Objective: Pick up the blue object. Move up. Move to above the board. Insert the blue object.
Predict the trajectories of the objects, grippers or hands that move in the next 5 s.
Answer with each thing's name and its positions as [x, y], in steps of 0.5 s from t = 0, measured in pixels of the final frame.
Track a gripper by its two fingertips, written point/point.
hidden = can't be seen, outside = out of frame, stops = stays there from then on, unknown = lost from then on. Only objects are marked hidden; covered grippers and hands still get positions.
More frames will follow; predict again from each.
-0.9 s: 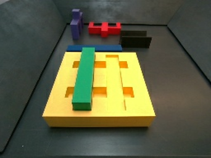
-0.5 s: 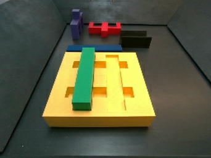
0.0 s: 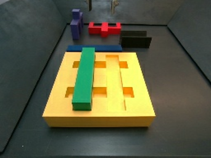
blue rectangular bar: [95, 52] [95, 52] [95, 52] [95, 52] [95, 52] [95, 52] [94, 51] [95, 50] [96, 51] [97, 50] [98, 43]
robot gripper: [90, 11]/[113, 14] [91, 21]/[111, 27] [92, 27]/[105, 36] [94, 34]/[100, 44] [95, 40]/[94, 53] [93, 45]/[92, 57] [92, 48]/[91, 56] [93, 49]/[92, 54] [94, 49]/[93, 55] [94, 48]/[94, 54] [95, 41]/[95, 47]

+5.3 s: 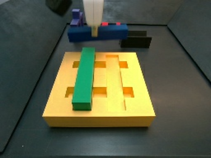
blue rectangular bar: [98, 33] hidden hidden hidden hidden hidden hidden [112, 9] [112, 41] [116, 59] [118, 69]
robot gripper: [95, 31]/[95, 37] outside outside outside outside outside outside [99, 6]/[125, 7] [101, 40]/[123, 41] [106, 59]/[127, 58] [108, 69]/[128, 68]

